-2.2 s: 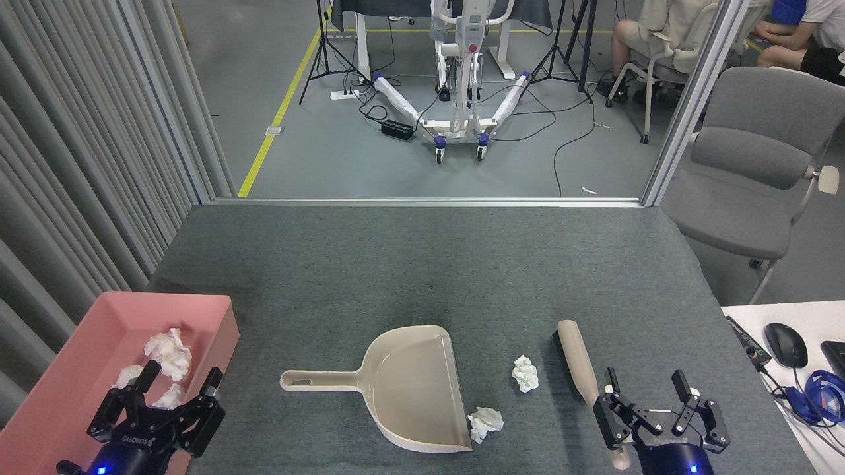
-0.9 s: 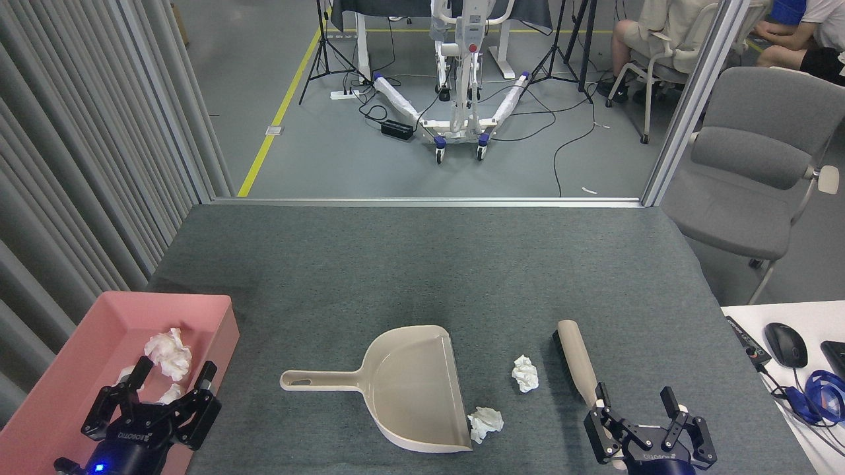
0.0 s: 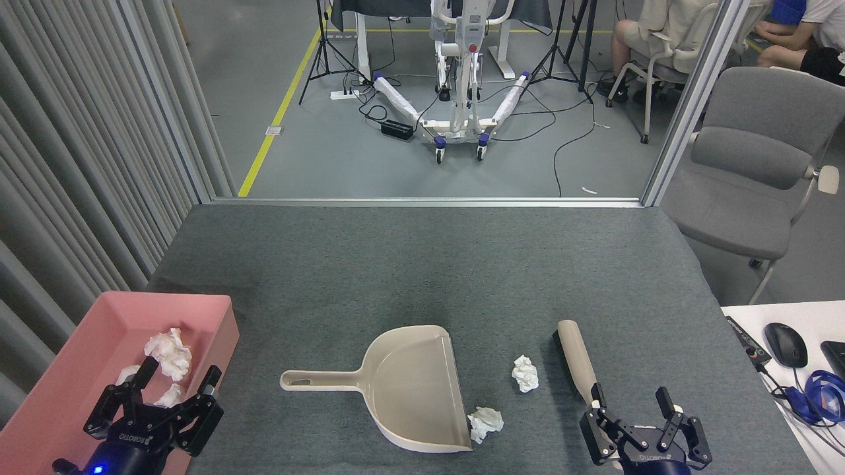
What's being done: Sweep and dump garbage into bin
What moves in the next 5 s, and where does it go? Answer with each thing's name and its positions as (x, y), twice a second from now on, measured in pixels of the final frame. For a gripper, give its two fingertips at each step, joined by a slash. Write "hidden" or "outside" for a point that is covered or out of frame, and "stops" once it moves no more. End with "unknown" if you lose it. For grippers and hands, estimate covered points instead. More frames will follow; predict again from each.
robot's left gripper: (157, 364)/(215, 371) (164, 367)/(220, 372) (214, 367)/(247, 364) (254, 389)/(271, 374) (262, 405)/(275, 384) (249, 402)/(258, 378) (262, 404)/(270, 379) (286, 405)/(295, 379) (304, 401)/(313, 373) (306, 388)/(314, 363) (308, 382)/(314, 362)
robot's right gripper: (658, 388)/(598, 385) (646, 397)/(587, 394) (633, 415)/(575, 410) (639, 429)/(580, 423) (640, 433)/(582, 427) (636, 431)/(579, 424) (622, 424)/(585, 419) (603, 419)/(594, 418) (597, 420)/(597, 420) (603, 411)/(603, 411) (610, 425)/(610, 425)

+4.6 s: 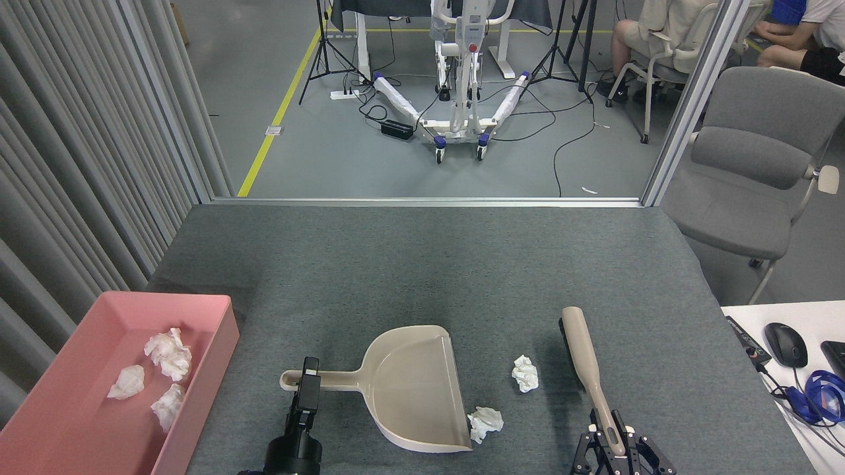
beige dustpan: (399, 388) (399, 388) (398, 388) (398, 388) (399, 390) (392, 378) (378, 356) (338, 341) (218, 332) (97, 342) (45, 346)
beige hand brush: (589, 373) (583, 399) (546, 418) (465, 421) (428, 410) (490, 389) (566, 367) (592, 359) (589, 346) (585, 351) (600, 372)
crumpled white paper ball: (526, 373) (526, 373) (499, 373) (429, 375) (382, 378) (377, 366) (362, 348) (323, 333) (205, 326) (77, 343) (26, 342)
crumpled white paper ball: (485, 424) (485, 424) (478, 424) (438, 414) (388, 399) (382, 388) (365, 370) (326, 357) (207, 350) (83, 366) (36, 373)
robot's left gripper: (306, 387)/(314, 362) (307, 381)/(313, 363) (305, 378)/(310, 364) (305, 375)/(305, 375) (309, 374)/(309, 374) (294, 372)/(294, 372) (278, 363)/(278, 363) (224, 346)/(224, 346) (76, 350)/(76, 350) outside outside
robot's right gripper: (604, 411)/(604, 411) (610, 436)/(610, 436) (567, 467)/(567, 467) (468, 460)/(468, 460) (445, 458)/(445, 458) (504, 425)/(504, 425) (594, 402)/(594, 402) (610, 394)/(610, 394) (606, 379)/(606, 379) (601, 382)/(601, 382) (617, 407)/(617, 407)

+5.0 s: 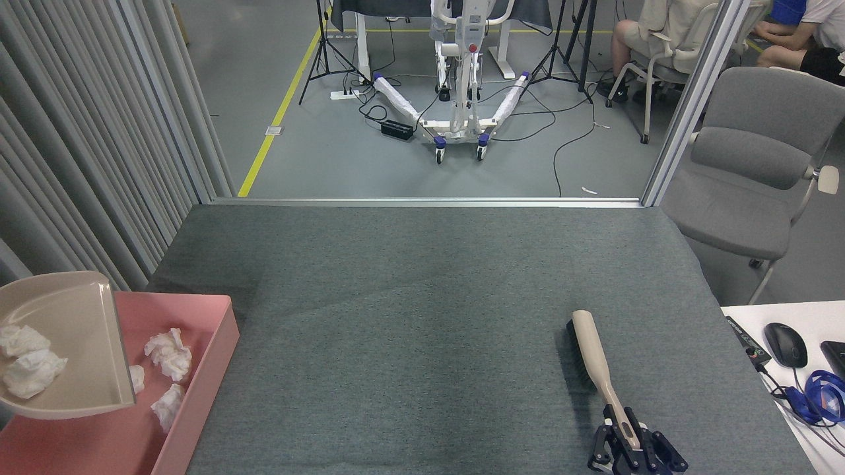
beige dustpan: (42, 346) (26, 335) (128, 305) (371, 379) (389, 388) (399, 394) stops
crumpled white paper ball: (22, 342) (142, 376) (161, 383) stops
crumpled white paper ball: (33, 373) (158, 401) (139, 432) stops
robot's left gripper: outside outside outside (267, 344)/(267, 344) (282, 377)/(282, 377) (301, 383)/(301, 383) (296, 398)/(304, 368) (287, 399)/(297, 370) (274, 436)/(293, 412) (235, 425)/(285, 431) (173, 356)/(229, 375)
robot's right gripper: (618, 407)/(618, 407) (630, 411)/(612, 409) (643, 414)/(607, 409) (646, 410)/(603, 404) (660, 402)/(602, 394) (662, 391)/(603, 384) (670, 386)/(609, 380) (674, 387)/(612, 380) (678, 384)/(614, 378) stops

